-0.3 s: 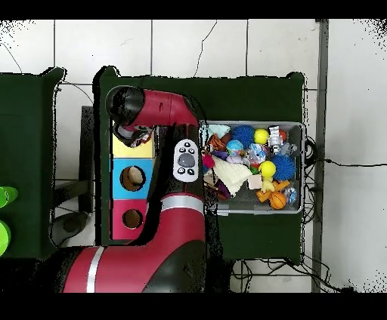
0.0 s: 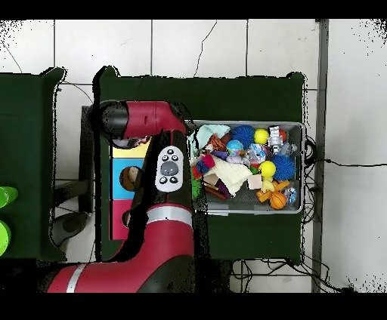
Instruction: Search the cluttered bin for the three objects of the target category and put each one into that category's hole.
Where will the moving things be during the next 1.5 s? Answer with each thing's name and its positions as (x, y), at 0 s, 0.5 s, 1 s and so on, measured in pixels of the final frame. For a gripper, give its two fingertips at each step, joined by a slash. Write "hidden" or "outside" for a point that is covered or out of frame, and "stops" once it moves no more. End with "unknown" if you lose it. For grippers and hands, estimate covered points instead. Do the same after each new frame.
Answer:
gripper: (139, 135)/(139, 135) (137, 132)/(137, 132) (143, 122)/(143, 122) (195, 99)/(195, 99)

